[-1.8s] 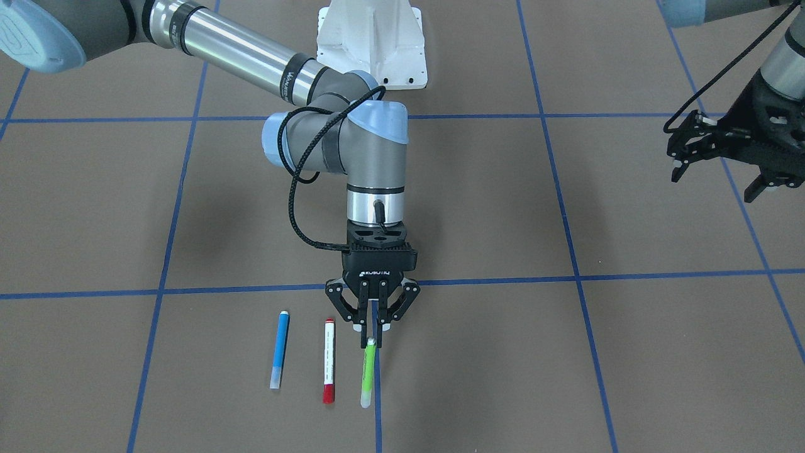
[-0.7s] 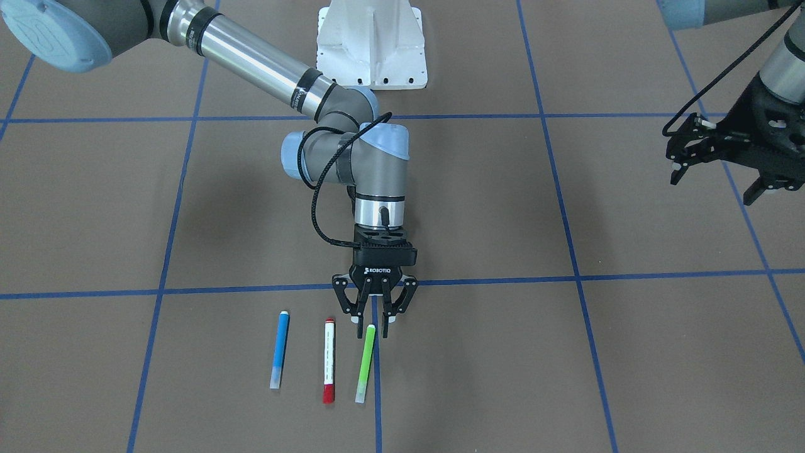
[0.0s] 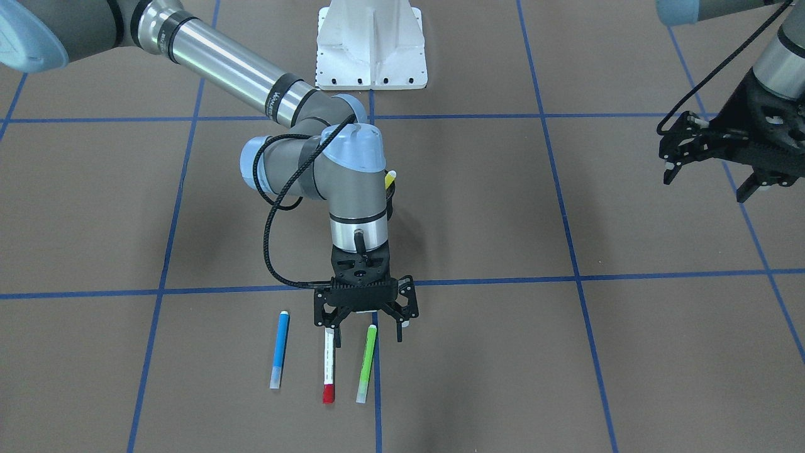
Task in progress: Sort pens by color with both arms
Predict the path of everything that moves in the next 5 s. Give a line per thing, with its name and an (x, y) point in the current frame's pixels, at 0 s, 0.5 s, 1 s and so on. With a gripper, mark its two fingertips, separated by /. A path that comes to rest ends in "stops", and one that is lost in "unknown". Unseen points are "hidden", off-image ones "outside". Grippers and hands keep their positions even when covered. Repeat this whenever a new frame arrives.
robot's left gripper: (735, 198)/(667, 181) (672, 194)/(609, 180) (580, 182)/(523, 166) (507, 183)/(455, 168) (450, 188)/(401, 172) (421, 177)/(387, 165) (403, 174)/(371, 164) (399, 180)/(371, 171) (400, 181)/(375, 173) (399, 181)/(381, 175) (399, 180)/(383, 176)
robot's right gripper: (395, 339)/(340, 344) (355, 318)/(295, 325) (245, 307)/(178, 328) (148, 294)/(78, 324) (113, 285)/(44, 319) stops

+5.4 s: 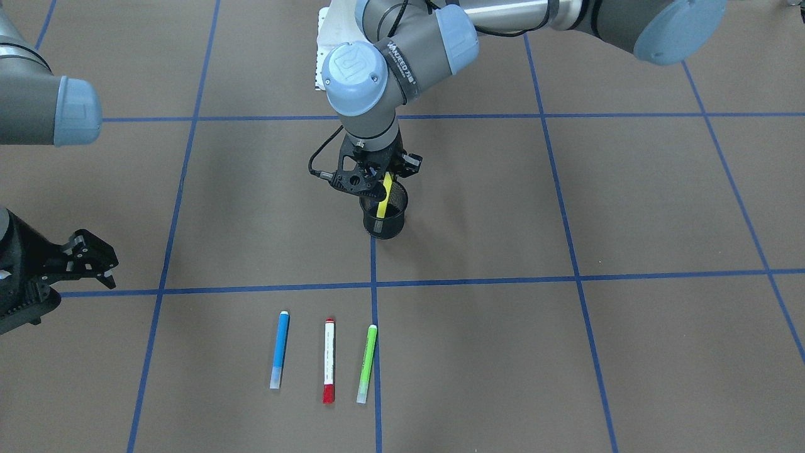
yellow pen: (384, 200) (391, 182) (398, 164) (404, 208) (411, 301) (411, 353) (406, 360) (401, 367) stops
robot's left gripper: (394, 178)/(385, 175) (388, 152)/(379, 150) (408, 127)/(397, 125) (417, 164)/(405, 163) (419, 267)/(407, 266) (431, 344)/(420, 343) (416, 344)/(406, 343) (421, 334)/(393, 330) (445, 325)/(394, 317) (516, 266)/(461, 260) (670, 216)/(605, 205)
robot's right gripper: (109, 284)/(41, 317) (109, 285)/(40, 317) (110, 285)/(41, 318) (111, 285)/(42, 318) (111, 285)/(42, 319) (111, 286)/(42, 319) (111, 286)/(42, 319) (111, 286)/(42, 319) (100, 288)/(29, 321) (10, 294)/outside outside

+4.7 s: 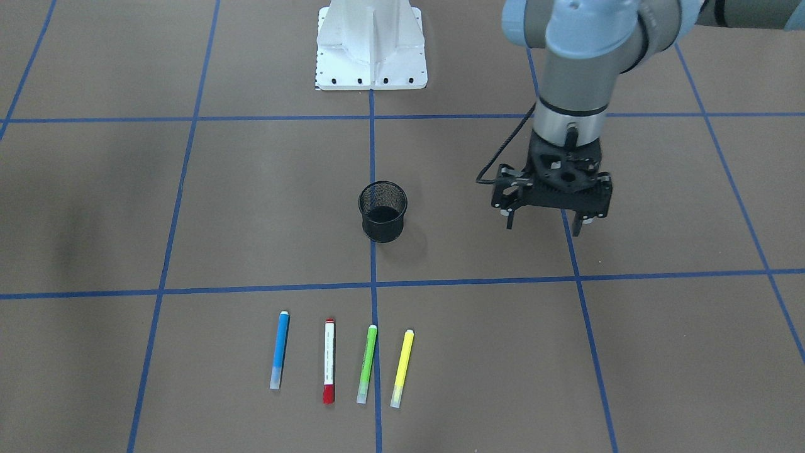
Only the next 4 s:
robot's left gripper: (569, 236)/(509, 229) (760, 209)/(690, 195) outside outside outside outside outside stops

